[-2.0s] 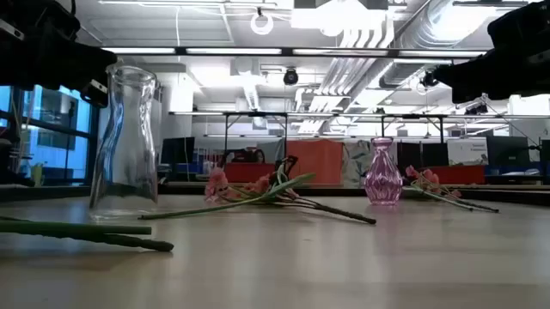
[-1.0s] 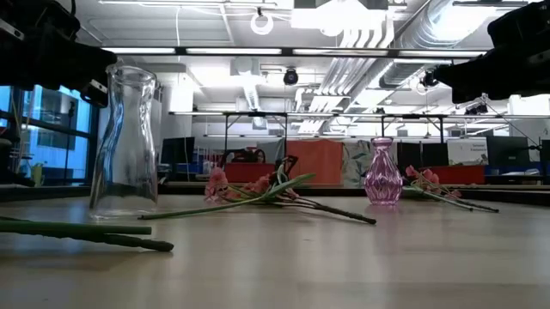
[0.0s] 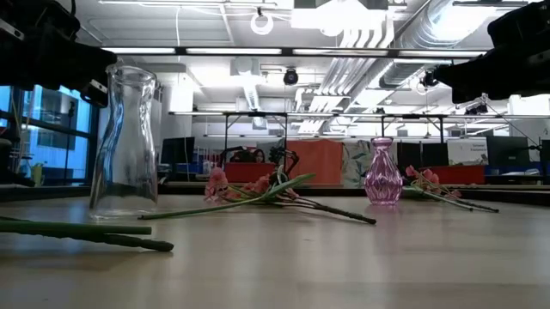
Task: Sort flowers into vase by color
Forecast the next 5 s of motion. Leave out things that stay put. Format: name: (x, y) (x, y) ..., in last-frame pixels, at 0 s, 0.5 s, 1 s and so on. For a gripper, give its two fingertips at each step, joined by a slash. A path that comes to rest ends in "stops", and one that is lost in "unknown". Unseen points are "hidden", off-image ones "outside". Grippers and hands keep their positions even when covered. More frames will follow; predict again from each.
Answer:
short dark tulip: (419, 195) (419, 195) (419, 195) (419, 195) (419, 195) (419, 195) (419, 195) (419, 195) (421, 195) (398, 185) (400, 193)
robot's right gripper: (432, 78)/(432, 78) (432, 78)/(432, 78) (432, 78)/(432, 78) (433, 34)/(433, 34) (435, 30)/(435, 30) (382, 99)/(382, 99) (397, 161)/(408, 164) (407, 188)/(429, 191) (404, 191)/(426, 194) (399, 177)/(402, 177) (395, 130)/(398, 131)

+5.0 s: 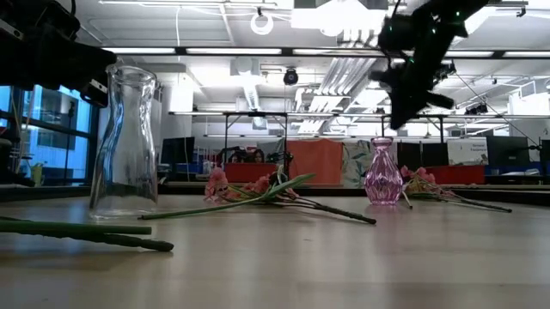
short dark tulip: (400, 193) (400, 193) (381, 147) (361, 100) (352, 70) (361, 66) (369, 62) (372, 59) (368, 85) (367, 95) (367, 96)
pink blossom sprig with dark stem: (441, 190) (441, 190) (435, 189) (430, 189) stops
robot's right gripper: (395, 130)/(398, 131) (400, 174)/(417, 179) (395, 196)/(412, 200) (342, 103)/(343, 103) (347, 42)/(347, 42) (365, 45)/(365, 45) (364, 48)/(364, 48) (363, 49)/(363, 52) (363, 68)/(364, 78) (394, 71)/(396, 87) (432, 59)/(444, 90)

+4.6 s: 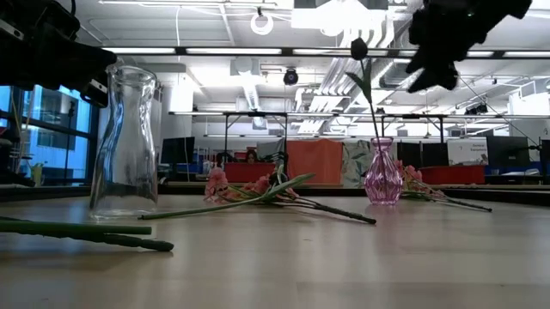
dark tulip with spreading leaves: (251, 197) (251, 197) (251, 197) (251, 197) (251, 198) (244, 185) (228, 153) (278, 74) (361, 44) (392, 23) (387, 41)
pink blossom sprig with dark stem: (268, 195) (268, 195) (268, 195) (268, 195) (268, 195) (260, 194) (238, 193) stops
robot's right gripper: (408, 73)/(411, 91) (407, 49)/(421, 82) (279, 118)/(306, 141) (241, 172)/(268, 186) (252, 187)/(273, 198) (260, 206)/(275, 213) (235, 155)/(236, 155) (291, 78)/(291, 78) (369, 41)/(369, 41) (389, 19)/(390, 19) (382, 41)/(382, 41)

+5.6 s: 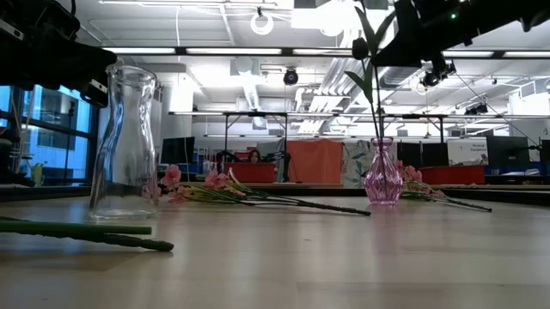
dark tulip with spreading leaves: (376, 64) (356, 89) (347, 98) stops
robot's left gripper: (113, 59)/(113, 59) (113, 59)/(113, 59) (113, 59)/(113, 59) (113, 59)/(113, 59) (114, 13)/(113, 13) outside outside outside outside outside outside
robot's right gripper: (371, 61)/(372, 62) (375, 70)/(385, 80) (397, 21)/(395, 52) outside outside outside outside outside outside outside outside

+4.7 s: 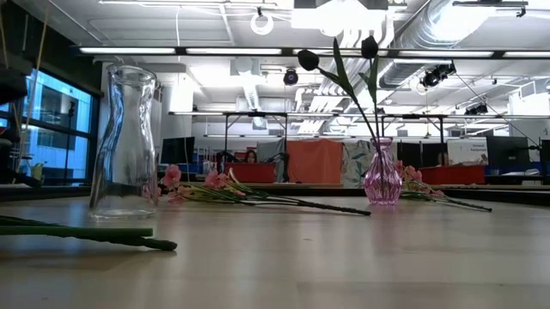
long dark tulip with upright leaves: (62, 231) (62, 231) (49, 159) (35, 87) (25, 30) hidden hidden hidden hidden hidden hidden

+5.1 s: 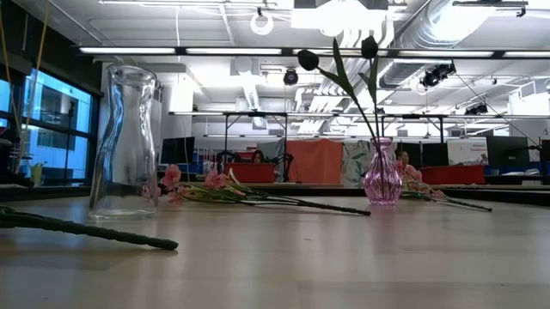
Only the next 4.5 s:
long dark tulip with upright leaves: hidden hidden (418, 33) (398, 38) (370, 41) (366, 46) (369, 53) (370, 69) (355, 88) (355, 88)
robot's left gripper: outside outside (158, 4)/outside outside outside outside outside outside outside outside
robot's right gripper: outside outside outside (393, 18)/(393, 18) (352, 37)/(352, 37) (390, 18)/(390, 18) (365, 48)/(365, 48) (367, 52)/(369, 54) (396, 22)/(397, 38) (365, 80)/(364, 103)

